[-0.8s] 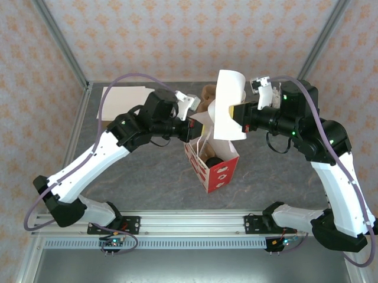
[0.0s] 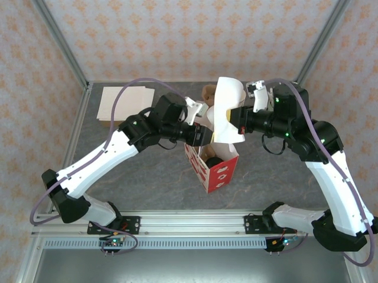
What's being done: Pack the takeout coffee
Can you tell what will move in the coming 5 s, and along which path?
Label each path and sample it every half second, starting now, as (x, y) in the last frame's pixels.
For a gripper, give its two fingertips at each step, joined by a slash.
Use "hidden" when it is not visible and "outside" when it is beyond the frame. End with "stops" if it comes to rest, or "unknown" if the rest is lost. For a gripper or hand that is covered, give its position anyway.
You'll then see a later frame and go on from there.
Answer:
white paper napkin: (229, 110) (224, 114) (213, 117) (201, 128) (190, 137) (184, 143) (183, 146) (180, 144) (182, 144) (184, 145) (187, 145)
red and white paper bag: (210, 153) (202, 154) (193, 157) (192, 157) (190, 157) (184, 157) (185, 157) (185, 156) (186, 155) stops
robot's left gripper: (207, 134)/(213, 136) (202, 131)/(203, 131) (197, 134)/(197, 134) (186, 133)/(186, 133) (178, 131)/(178, 131) (178, 132)/(178, 132) (179, 131)/(179, 131) (177, 132)/(178, 132) (179, 130)/(179, 130) stops
robot's right gripper: (228, 113)/(228, 113) (225, 116)/(225, 116) (215, 115)/(215, 115) (206, 115)/(206, 115) (194, 133)/(194, 133) (187, 143)/(187, 143) (185, 148)/(185, 148) (180, 146)/(181, 146) (180, 140)/(191, 140) (188, 131)/(202, 131) (178, 121)/(189, 123)

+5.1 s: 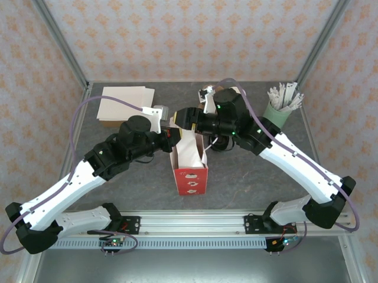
robot's left gripper: (181, 130)/(181, 130) (175, 130)/(186, 131) (125, 102)/(151, 101) (85, 124)/(109, 114) (84, 142)/(105, 132) (94, 137)/(114, 129) (105, 124)/(127, 122) (108, 123)/(130, 123) (115, 123)/(136, 124) (117, 135)/(138, 135) (114, 134)/(135, 133)
robot's right gripper: (174, 118)/(185, 121) (203, 86)/(216, 89) (275, 112)/(305, 117) (277, 128)/(303, 137) (267, 136)/(288, 143) (255, 134)/(274, 139) (255, 129)/(274, 134) stops

